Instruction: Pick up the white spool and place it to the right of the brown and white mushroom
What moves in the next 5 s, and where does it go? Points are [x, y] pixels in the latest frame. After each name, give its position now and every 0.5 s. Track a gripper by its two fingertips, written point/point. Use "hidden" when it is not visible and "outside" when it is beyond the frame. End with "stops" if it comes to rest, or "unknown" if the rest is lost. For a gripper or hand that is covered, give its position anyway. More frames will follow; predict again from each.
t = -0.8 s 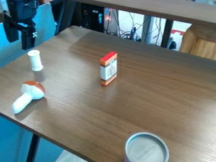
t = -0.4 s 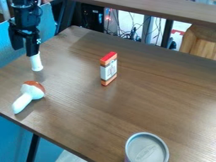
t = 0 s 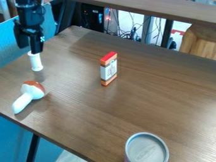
white spool: [35, 61] [35, 61] [35, 61] [36, 59] [46, 48] [57, 62] [69, 92] [65, 106] [63, 112] [63, 108] [63, 107]
black robot gripper: [24, 47]/[37, 52] [22, 51]/[35, 57] [23, 55]/[36, 61] [28, 56]/[37, 58] [38, 45]/[46, 48] [49, 58]/[56, 63] [63, 87]/[67, 94] [60, 99]/[64, 107] [56, 102]/[60, 112] [50, 90]/[56, 102] [60, 60]/[70, 70]

